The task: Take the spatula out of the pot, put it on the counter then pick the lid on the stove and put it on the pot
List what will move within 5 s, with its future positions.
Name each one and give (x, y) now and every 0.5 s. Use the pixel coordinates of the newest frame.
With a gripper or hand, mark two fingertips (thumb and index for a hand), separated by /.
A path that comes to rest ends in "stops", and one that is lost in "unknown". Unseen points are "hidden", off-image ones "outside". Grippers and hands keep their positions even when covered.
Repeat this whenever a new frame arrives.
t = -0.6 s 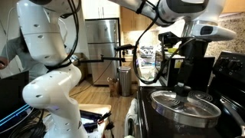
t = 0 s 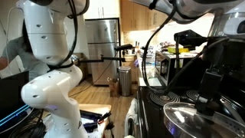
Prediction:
glass lid with metal rim: (207, 125) (205, 128) (203, 130) (203, 132) (204, 133) (206, 135) (215, 136) hidden hidden hidden hidden
gripper: (199, 110)/(202, 104) (204, 125)/(213, 119) (204, 127)/(217, 122) (207, 127)/(221, 122) (207, 131)/(221, 125) outside outside outside outside outside outside

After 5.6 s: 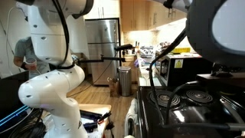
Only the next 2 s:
human hand: (33, 64)/(36, 67) (31, 64)/(35, 66) (30, 60)/(33, 63) (32, 57)/(35, 60) (36, 59)/(39, 62)
gripper: outside outside outside outside (204, 124)/(231, 109)

